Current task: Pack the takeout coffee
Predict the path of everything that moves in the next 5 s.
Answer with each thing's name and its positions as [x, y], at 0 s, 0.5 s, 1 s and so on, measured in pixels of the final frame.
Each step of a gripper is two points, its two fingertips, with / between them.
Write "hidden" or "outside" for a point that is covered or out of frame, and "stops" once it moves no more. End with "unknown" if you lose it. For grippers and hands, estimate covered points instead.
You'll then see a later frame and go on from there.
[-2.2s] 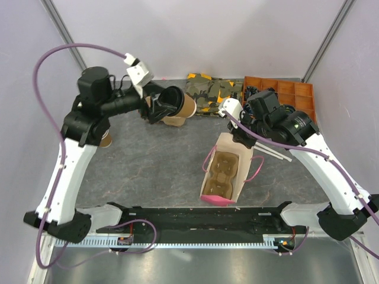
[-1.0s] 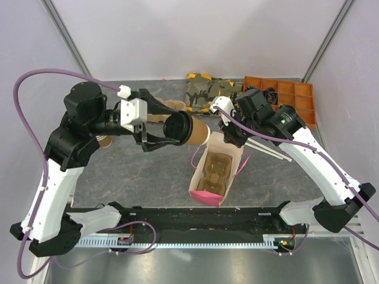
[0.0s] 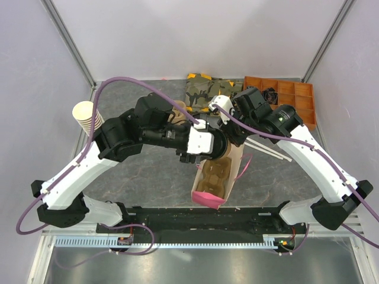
brown coffee cup with black lid: [216, 146] [217, 149] [217, 153] [217, 157] [215, 157] [213, 155] [210, 152] [213, 154] [209, 155] [205, 156] [202, 157]
paper bag with pink handles: [216, 171] [214, 170] [211, 169] [206, 168] [202, 170] [202, 170] [201, 169] [201, 169] [201, 167] [204, 165] [207, 164]
brown pulp cup carrier: [214, 176] [212, 176] [209, 175] [204, 174] [201, 174] [201, 174] [200, 173] [200, 172] [200, 170] [200, 167] [203, 166]
robot's left gripper: [216, 133]/[212, 157] [219, 132]/[215, 156] [219, 147]/[214, 168] [222, 155]/[215, 174] [223, 154]/[216, 174] [216, 149]/[210, 169] [212, 140]/[208, 162] [218, 147]/[212, 167] [215, 154]/[210, 173] [214, 149]/[214, 168] [209, 150]/[213, 168]
robot's right gripper: [224, 140]/[224, 140] [225, 138]/[225, 138] [223, 138]/[223, 138] [223, 144]/[223, 144] [222, 145]/[222, 145] [222, 145]/[222, 145] [222, 145]/[222, 145] [222, 146]/[222, 146] [224, 148]/[224, 148] [227, 148]/[227, 148] [232, 155]/[232, 155]

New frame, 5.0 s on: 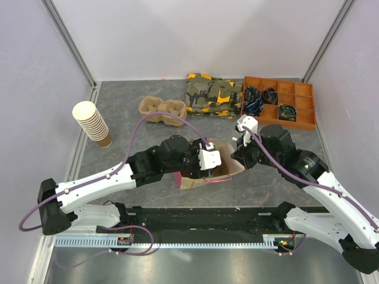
brown coffee cup with black lid: [202, 157] [204, 158] [207, 160] [209, 160] stops
paper bag with pink handles: [207, 164] [208, 163] [208, 163] [207, 162] [206, 160] [204, 159] [205, 156] [205, 156] [201, 162] [201, 161] [201, 158]
robot's left gripper: [209, 149]/[212, 168] [212, 152]/[216, 170] [213, 155]/[217, 172] [216, 153]/[219, 170] [217, 151]/[219, 168] [216, 153]/[219, 170] [215, 149]/[218, 165] [215, 148]/[217, 165] [212, 152]/[213, 169] stops
robot's right gripper: [232, 155]/[232, 155] [232, 156]/[232, 156] [231, 161]/[231, 161] [229, 162]/[229, 162] [228, 161]/[228, 161] [227, 161]/[227, 161] [226, 159]/[226, 159] [227, 158]/[227, 158] [227, 162]/[227, 162] stops

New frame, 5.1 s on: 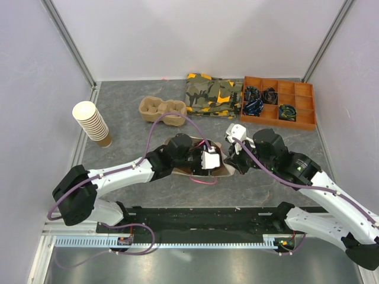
brown coffee cup with black lid: [211, 159] [211, 158] [211, 157] [211, 157] [211, 157] [211, 155] [211, 153] [212, 150] [213, 147] [214, 146] [214, 145]
paper bag with pink handles: [201, 157] [200, 157] [200, 156] [201, 155] [201, 154] [200, 152] [200, 149] [201, 147] [200, 143] [199, 141] [200, 139]
robot's left gripper: [212, 151]/[213, 168] [211, 149]/[212, 170] [211, 147]/[212, 169] [211, 146]/[213, 168] [211, 146]/[212, 168] [211, 141]/[212, 164] [211, 131]/[213, 154] [206, 113]/[213, 136] [204, 105]/[213, 127] [200, 100]/[211, 122] [196, 92]/[209, 113]
robot's right gripper: [224, 161]/[224, 161] [224, 157]/[224, 157] [223, 156]/[223, 156] [223, 156]/[223, 156] [223, 153]/[223, 153] [223, 151]/[223, 151] [224, 149]/[224, 149] [225, 145]/[225, 145] [221, 148]/[226, 145] [216, 143]/[227, 136] [218, 136]/[232, 129]

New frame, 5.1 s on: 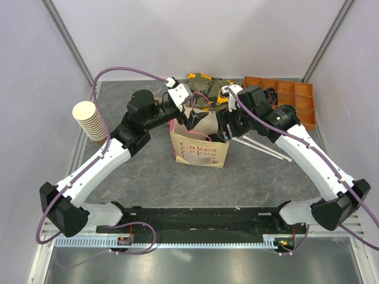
white wrapped straw: [267, 149] [267, 149] [267, 149] [267, 149] [267, 149] [267, 149] [274, 145] [279, 110] [250, 58] [204, 82] [197, 106]
robot's left gripper: [195, 91]/[208, 112] [191, 79]/[206, 98] [170, 67]/[189, 80] [156, 70]/[176, 79] [153, 75]/[173, 83] [152, 75]/[172, 83] [153, 76]/[173, 83] [155, 76]/[174, 84] [154, 75]/[174, 83] [150, 74]/[170, 80] [146, 72]/[166, 78]
robot's right gripper: [218, 134]/[232, 127] [216, 119]/[234, 108] [253, 98]/[274, 88] [267, 128]/[275, 119] [257, 139]/[262, 134] [253, 144]/[256, 139] [254, 143]/[254, 143] [274, 96]/[274, 96] [250, 37]/[250, 37] [195, 66]/[195, 66] [187, 92]/[187, 92]

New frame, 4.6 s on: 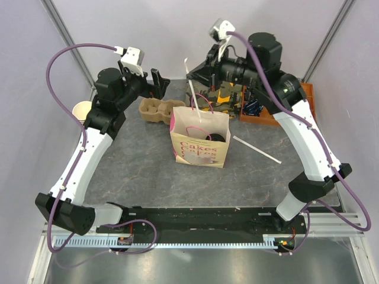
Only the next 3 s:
white wrapped straw: [193, 90] [198, 111] [203, 129] [204, 134] hidden hidden hidden
robot's left gripper: [148, 73]/[168, 79] [145, 72]/[166, 78] [139, 72]/[160, 77] [138, 72]/[159, 77] [137, 74]/[158, 78] [139, 60]/[160, 65] [141, 85]/[157, 85]
robot's right gripper: [189, 74]/[189, 74] [188, 100]/[188, 100] [194, 122]/[194, 122] [195, 130]/[197, 126] [190, 108]/[193, 100] [215, 60]/[232, 48] [247, 90]/[267, 85]

